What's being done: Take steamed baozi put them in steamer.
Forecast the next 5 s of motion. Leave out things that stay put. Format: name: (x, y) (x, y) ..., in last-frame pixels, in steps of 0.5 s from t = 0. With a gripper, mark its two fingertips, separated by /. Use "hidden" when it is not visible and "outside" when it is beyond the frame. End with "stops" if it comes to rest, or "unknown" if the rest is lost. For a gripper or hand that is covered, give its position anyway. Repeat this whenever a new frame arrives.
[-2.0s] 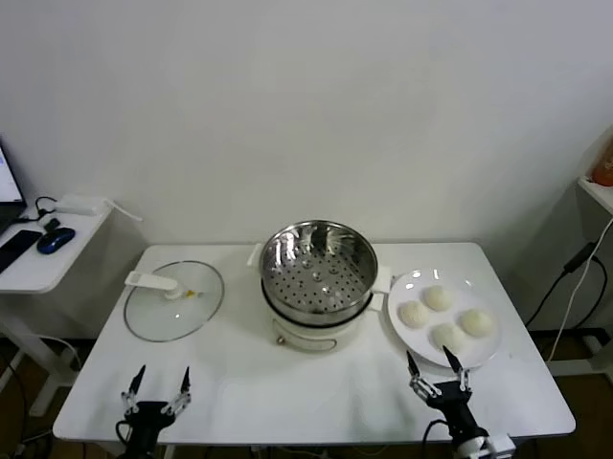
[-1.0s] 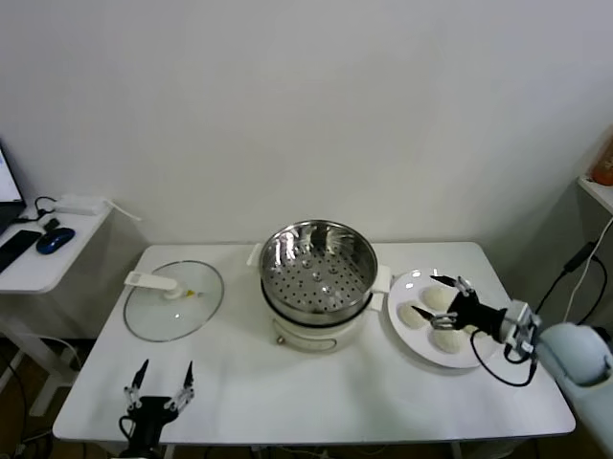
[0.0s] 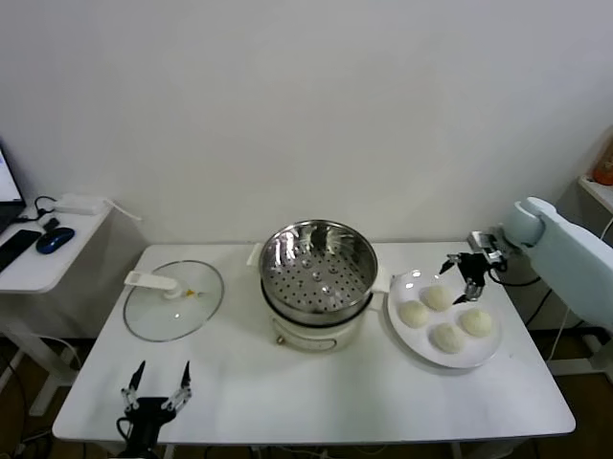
white baozi: (438, 297) (438, 297) (437, 297) (437, 297) (436, 296) (434, 285) (428, 259) (404, 234) (359, 222) (323, 231) (319, 244)
robot's left gripper: (143, 358)/(186, 358) (141, 361)/(184, 361) (139, 362)/(182, 361) (139, 362)/(182, 361) (138, 364)/(181, 363) (138, 365)/(181, 363) (137, 362)/(181, 361) (141, 358)/(185, 358) (138, 356)/(182, 356) (128, 358)/(173, 357) (126, 363)/(171, 361)
robot's right gripper: (442, 273)/(455, 303) (441, 275)/(453, 304) (434, 280)/(445, 308) (432, 282)/(442, 310) (432, 286)/(440, 308) (434, 275)/(442, 297) (422, 246)/(435, 268) (387, 220)/(408, 239) (335, 217)/(361, 229) (308, 229)/(334, 236) (306, 243)/(332, 248)

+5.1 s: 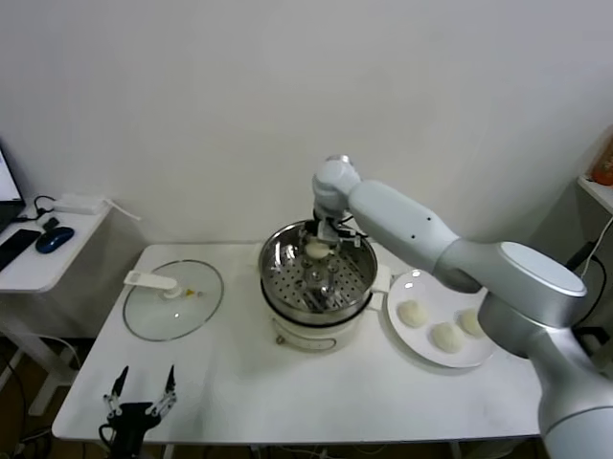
robot's left gripper: (126, 363)/(171, 362) (126, 364)/(170, 363) (126, 363)/(171, 362) (129, 359)/(174, 357) (137, 349)/(181, 349) (137, 350)/(181, 350) stops
robot's right gripper: (305, 244)/(331, 250) (306, 248)/(333, 254) (304, 246)/(336, 252) (330, 228)/(362, 243) (408, 236)/(427, 265) (437, 266)/(448, 296) (424, 287)/(431, 316) (414, 296)/(421, 324) (411, 298)/(417, 326) (410, 301)/(416, 325) (411, 298)/(416, 320)

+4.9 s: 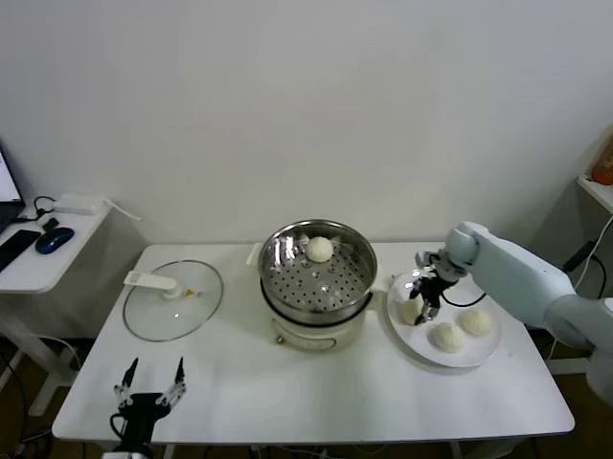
white baozi: (413, 311) (416, 289) (402, 251) (344, 240) (303, 258) (294, 266) (290, 269) stops
robot's left gripper: (136, 355)/(180, 354) (135, 353)/(179, 352) (141, 345)/(185, 345) (139, 340)/(185, 341) (134, 344)/(180, 345) (133, 345)/(179, 346) (133, 348)/(179, 348) stops
robot's right gripper: (411, 300)/(416, 322) (414, 275)/(418, 298) (397, 239)/(402, 263) (338, 231)/(343, 255) (300, 249)/(304, 273) (291, 255)/(294, 277) (288, 257)/(292, 281) (291, 253)/(295, 281) (325, 244)/(333, 273) (395, 255)/(409, 286) (448, 293)/(465, 325)

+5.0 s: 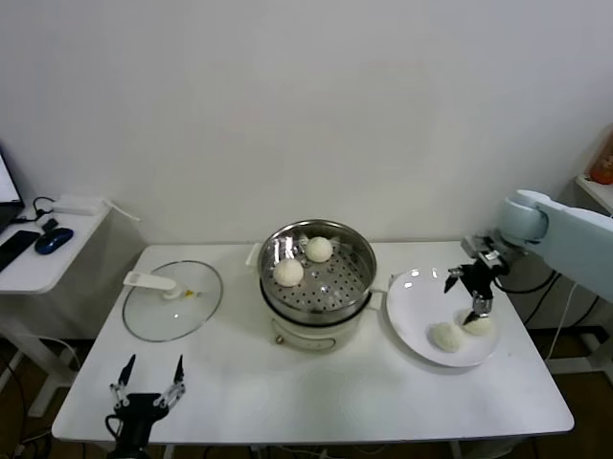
white baozi: (447, 337) (447, 337) (447, 337) (447, 335) (446, 333) (444, 318) (425, 283) (384, 259) (347, 266) (317, 286) (316, 296)
robot's right gripper: (448, 293)/(465, 325) (455, 315)/(472, 347) (445, 318)/(461, 349) (441, 320)/(456, 350) (441, 322)/(455, 348) (438, 310)/(455, 336) (413, 271)/(441, 291) (369, 248)/(403, 258) (324, 262)/(356, 266) (301, 286)/(334, 286) (301, 297)/(333, 297)

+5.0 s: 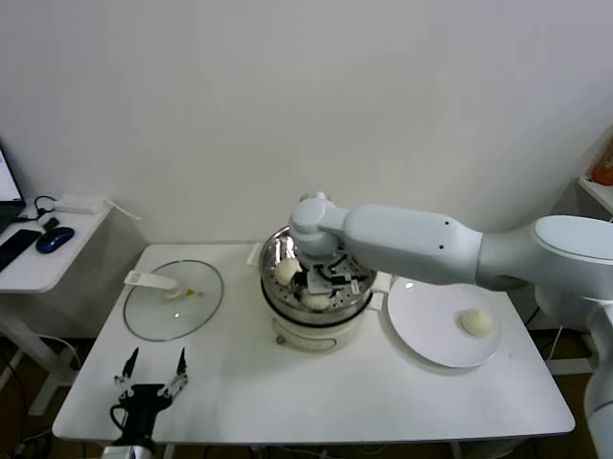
white baozi: (476, 321) (476, 321) (476, 321) (476, 321) (476, 321) (476, 321) (476, 321) (474, 321) (475, 319) (475, 317) (452, 279)
robot's right gripper: (301, 297)/(333, 297) (300, 301)/(337, 301) (302, 285)/(339, 287) (341, 255)/(376, 273) (420, 251)/(440, 281) (467, 279)/(482, 310) (480, 305)/(496, 335) (472, 304)/(487, 334) (472, 307)/(485, 335) (472, 306)/(482, 329) (453, 273)/(460, 295)

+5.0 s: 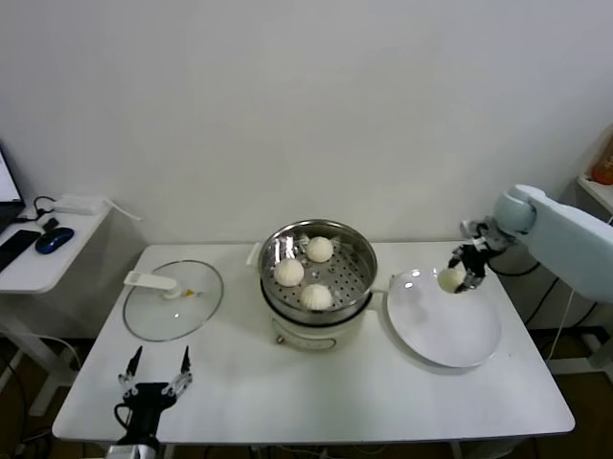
white baozi: (452, 279) (403, 239) (356, 239) (346, 262) (346, 270) (349, 273) stops
robot's left gripper: (139, 344)/(184, 343) (143, 338)/(189, 339) (147, 330)/(192, 333) (152, 327)/(195, 331) stops
robot's right gripper: (453, 273)/(460, 295) (407, 231)/(411, 254) (362, 227)/(366, 249) (345, 250)/(350, 272) (346, 260)/(352, 281) (349, 260)/(354, 282) (347, 255)/(354, 283) (347, 240)/(354, 270) (361, 228)/(362, 261) (377, 213)/(364, 245) (393, 219)/(365, 242)

